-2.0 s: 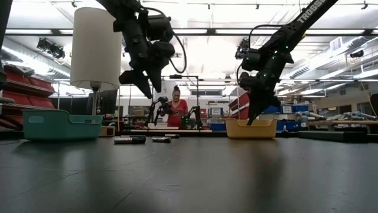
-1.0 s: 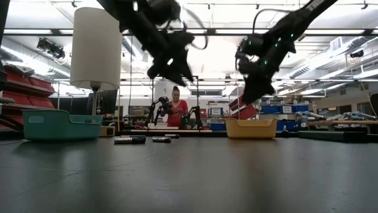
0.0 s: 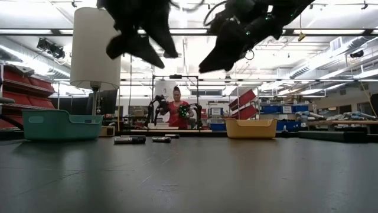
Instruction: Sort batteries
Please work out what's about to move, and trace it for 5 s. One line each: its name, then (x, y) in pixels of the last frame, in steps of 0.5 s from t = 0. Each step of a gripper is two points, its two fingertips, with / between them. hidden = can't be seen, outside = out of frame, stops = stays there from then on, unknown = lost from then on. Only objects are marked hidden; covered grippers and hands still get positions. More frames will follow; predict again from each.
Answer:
left gripper: (164, 68)/(177, 57) (168, 25)/(181, 7) (148, 53)/(161, 42) (159, 103)/(165, 100) (164, 114)/(169, 111) (166, 124)/(171, 121) (168, 127)/(173, 124) (171, 132)/(176, 129) (174, 139)/(178, 138) (175, 134)/(179, 133) (170, 118)/(174, 115)
right gripper: (201, 73)/(199, 66) (172, 89)/(167, 83) (182, 106)/(178, 102) (190, 80)/(187, 75) (189, 68)/(187, 62) (189, 59)/(188, 52) (188, 54)/(187, 47) (187, 54)/(186, 46) (187, 53)/(187, 45) (193, 48)/(192, 40) (197, 57)/(194, 51)

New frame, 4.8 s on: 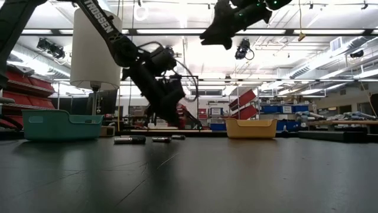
small black battery: (178, 137) (172, 138) (167, 138) (170, 138) (167, 138) (167, 138) (168, 138) (170, 138) (173, 138) (177, 135) (183, 98)
left gripper: (175, 126)/(180, 124) (162, 107)/(167, 103) (149, 88)/(154, 82) (138, 65)/(142, 59) (152, 50)/(155, 45) (155, 44)/(159, 38) (159, 38)/(162, 32) (160, 37)/(163, 30) (160, 36)/(164, 29) (159, 39)/(163, 33) (160, 55)/(163, 50)
right gripper: (201, 44)/(199, 37) (189, 76)/(187, 70) (177, 108)/(174, 104) (167, 121)/(161, 114) (177, 132)/(171, 128) (175, 134)/(169, 131) (173, 136)/(167, 133) (173, 137)/(167, 134) (173, 139)/(168, 136) (175, 137)/(171, 134) (181, 101)/(179, 98)

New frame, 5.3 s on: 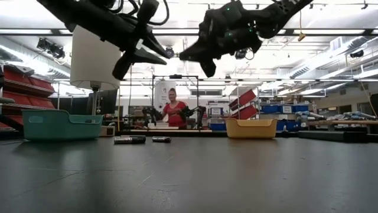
small black battery: (182, 56) (177, 25) (177, 26) (176, 28) (176, 30) (187, 49) (189, 53) (182, 42) (176, 30) (175, 30) (167, 37)
left gripper: (167, 64)/(169, 58) (179, 46)/(180, 33) (180, 43)/(180, 33) (181, 40)/(181, 33) (181, 37)/(181, 33) (180, 48)/(181, 44) (175, 59)/(178, 53) (178, 51)/(179, 42) (181, 40)/(180, 30) (180, 36)/(180, 33) (173, 44)/(174, 41)
right gripper: (180, 59)/(179, 55) (174, 25)/(174, 21) (174, 25)/(173, 22) (173, 26)/(172, 22) (172, 27)/(172, 23) (181, 46)/(181, 42) (182, 50)/(182, 46) (177, 37)/(177, 33) (172, 24)/(172, 21) (170, 25)/(170, 21) (171, 29)/(169, 21)

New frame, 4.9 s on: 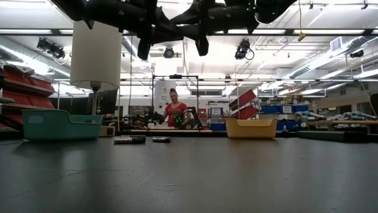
small black battery: (176, 32) (130, 58) (85, 84) hidden hidden hidden hidden hidden hidden hidden hidden
left gripper: (183, 39)/(183, 36) (134, 64)/(136, 61) (85, 88)/(88, 86) (60, 120)/(64, 118) (77, 111)/(83, 108) (119, 76)/(123, 72) (135, 76)/(140, 72) (152, 104)/(156, 100) (167, 124)/(170, 122) (168, 130)/(171, 128) (169, 136)/(172, 133)
right gripper: (171, 29)/(169, 21) (172, 31)/(170, 23) (172, 34)/(172, 25) (171, 34)/(171, 25) (172, 40)/(172, 33) (175, 53)/(174, 49) (184, 113)/(181, 108) (210, 118)/(208, 115) (222, 82)/(219, 79) (226, 78)/(222, 76) (229, 75)/(226, 72)

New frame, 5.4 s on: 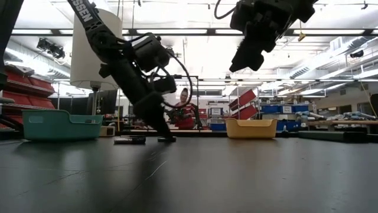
black and silver battery: (167, 140) (167, 140) (168, 140) (169, 140) (171, 139) (173, 139) (188, 125) (185, 56) (187, 25) (185, 4) (179, 5)
left gripper: (169, 140)/(172, 138) (166, 110)/(169, 107) (163, 81)/(166, 77) (159, 51)/(163, 46) (157, 46)/(160, 40) (154, 40)/(158, 34) (147, 60)/(154, 53) (158, 50)/(164, 41) (160, 25)/(160, 16) (163, 10)/(161, 0) (171, 11)/(168, 0)
right gripper: (232, 72)/(229, 69) (212, 90)/(209, 87) (193, 108)/(188, 104) (173, 127)/(168, 121) (172, 134)/(168, 130) (171, 142)/(168, 139) (185, 128)/(183, 125) (180, 59)/(178, 56) (182, 27)/(180, 24) (180, 6)/(178, 3) (174, 7)/(172, 3)

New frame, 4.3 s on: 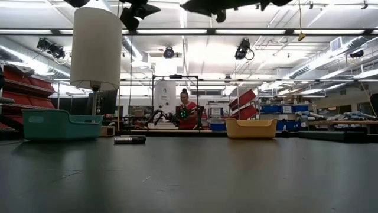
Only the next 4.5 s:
black and silver battery: (188, 6) (180, 1) (178, 10) (179, 9) (179, 12) (151, 29) (93, 63) hidden hidden hidden
left gripper: (161, 10)/(158, 0) (168, 9)/(164, 0) (176, 14)/(173, 0) (178, 20)/(180, 5) (178, 15)/(179, 9) (151, 32)/(154, 29) (98, 69)/(102, 66) (66, 113)/(71, 110) (58, 123)/(68, 120) (93, 103)/(100, 100)
right gripper: (183, 8)/(181, 5) (175, 3)/(173, 0) (173, 12)/(171, 8) (173, 11)/(171, 8) (175, 15)/(174, 10) (179, 28)/(178, 21) (177, 35)/(175, 29) stops

